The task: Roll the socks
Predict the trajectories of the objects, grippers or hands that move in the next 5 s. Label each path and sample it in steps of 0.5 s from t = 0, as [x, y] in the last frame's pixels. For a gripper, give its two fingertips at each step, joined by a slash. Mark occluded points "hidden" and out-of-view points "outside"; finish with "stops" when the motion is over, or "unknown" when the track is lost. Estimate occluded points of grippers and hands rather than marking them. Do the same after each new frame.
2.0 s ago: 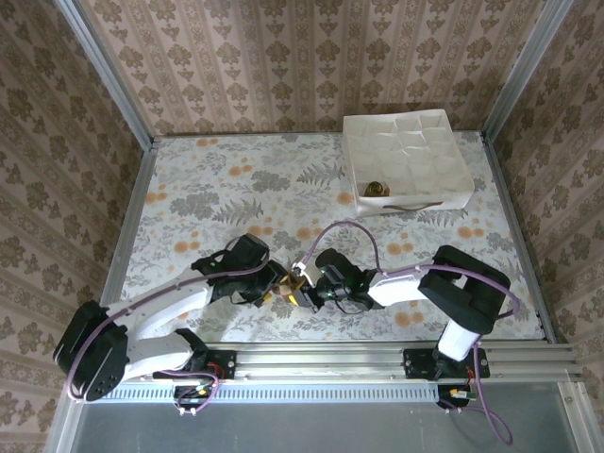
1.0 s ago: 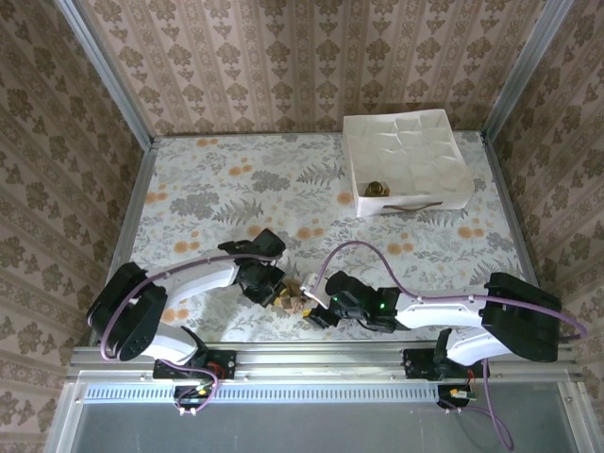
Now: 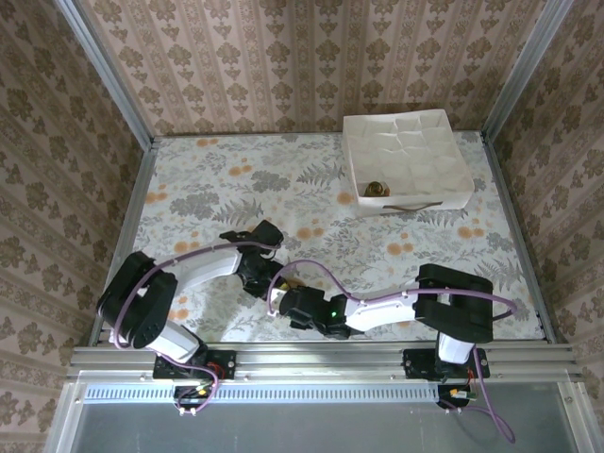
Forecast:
tan argyle sock roll: [289, 293] [286, 284] [290, 289] [294, 294] [297, 297] [294, 292] [291, 287] [291, 277] [295, 261] [296, 241] [301, 234]
robot's left gripper: [278, 297]/[281, 293] [264, 289]/[278, 268] [278, 289]/[289, 273] [294, 279]/[296, 277] [281, 294]/[284, 291] [281, 294]/[284, 291] [271, 293]/[281, 279] [278, 286]/[287, 272] [288, 271]/[289, 270] [285, 237]/[286, 234] [291, 229]/[292, 226]
robot's right gripper: [294, 298]/[294, 297] [298, 292]/[300, 289] [301, 289]/[302, 287] [303, 288]/[305, 287] [299, 306]/[308, 284] [288, 302]/[293, 286] [289, 289]/[290, 287] [296, 285]/[298, 284] [300, 278]/[305, 276] [319, 222]/[335, 237] [307, 218]/[313, 248]

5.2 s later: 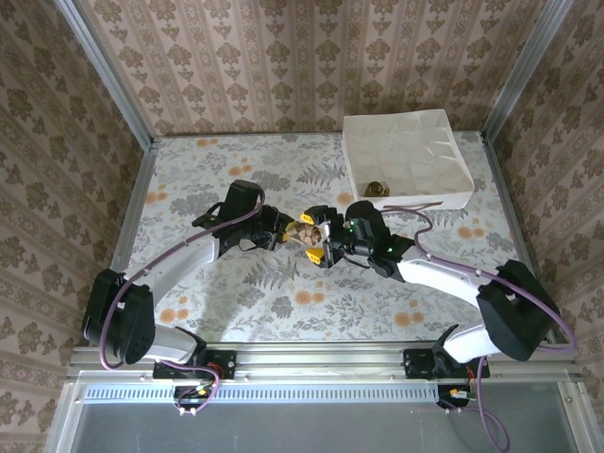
tan argyle sock roll: [303, 233] [311, 225] [320, 217] [328, 209] [401, 175] [406, 180] [400, 191] stops
robot's left gripper: [292, 230]/[293, 227] [293, 229]/[294, 226] [293, 229]/[294, 226] [283, 230]/[291, 211] [253, 219]/[267, 205] [247, 214]/[262, 204] [246, 210]/[261, 201] stops
robot's right gripper: [302, 219]/[307, 249] [299, 220]/[301, 244] [300, 227]/[300, 236] [335, 207]/[338, 212] [404, 170]/[410, 172] [405, 178]/[411, 178] [400, 190]/[405, 190] [395, 189]/[415, 190] [407, 182]/[407, 182] [403, 187]/[404, 187] [397, 173]/[398, 173]

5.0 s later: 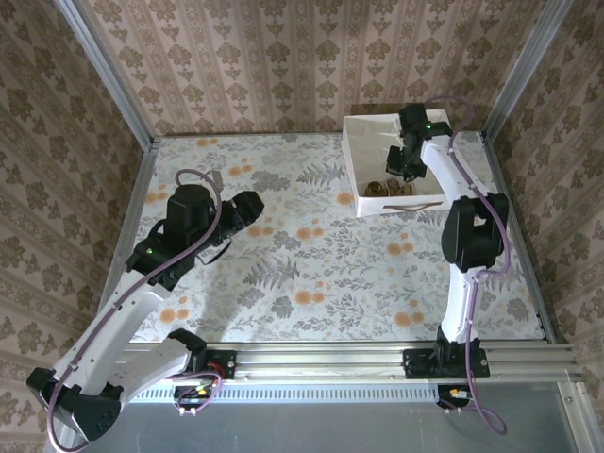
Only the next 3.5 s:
robot's left gripper: [244, 210]/[260, 200] [243, 210]/[258, 200] [209, 217]/[233, 195] [152, 271]/[184, 248] [144, 267]/[180, 251] [145, 256]/[181, 243] [161, 238]/[194, 230] [170, 227]/[203, 221]
robot's right gripper: [397, 172]/[398, 173] [397, 182]/[398, 182] [441, 174]/[467, 184] [421, 236]/[456, 241] [398, 214]/[431, 211] [401, 210]/[434, 209] stops

